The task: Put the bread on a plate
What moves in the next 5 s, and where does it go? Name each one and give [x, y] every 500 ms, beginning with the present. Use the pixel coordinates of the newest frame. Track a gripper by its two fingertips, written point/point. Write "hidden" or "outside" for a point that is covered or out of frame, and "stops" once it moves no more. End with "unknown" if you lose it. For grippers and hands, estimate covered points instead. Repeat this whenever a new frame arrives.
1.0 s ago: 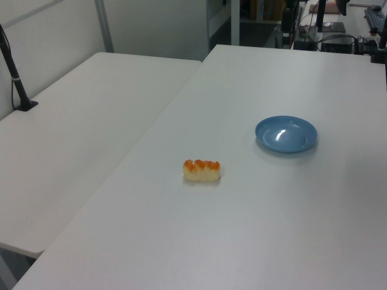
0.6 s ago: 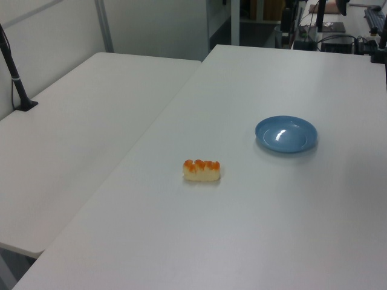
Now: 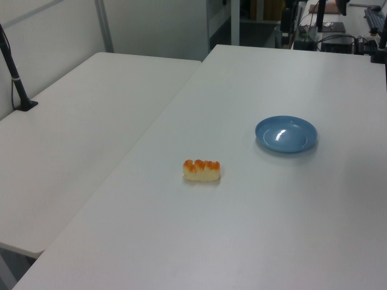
gripper: [289, 34]/[284, 44] [287, 37]/[283, 47] [280, 41]/[275, 51] [262, 56]/[258, 67] [245, 84]/[244, 96] [231, 117]/[231, 131] [218, 139]/[216, 155] [209, 149]/[204, 165] [206, 154]/[201, 172] [205, 161]/[201, 179] [204, 169]/[201, 182]

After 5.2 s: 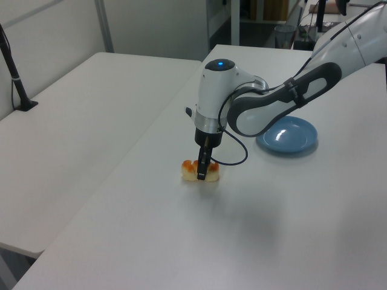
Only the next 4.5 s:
bread roll with orange top: [200, 171] [196, 156] [216, 119] [250, 111] [271, 115] [279, 125] [282, 133] stops
gripper: [203, 171]/[201, 179] [198, 160]/[197, 164] [215, 123]/[214, 127] [254, 108]/[253, 112] [274, 116]/[274, 121] [279, 122]/[279, 129] [279, 117]/[278, 132] [271, 89]/[267, 102] [272, 48]/[265, 59] [276, 43]/[268, 53]

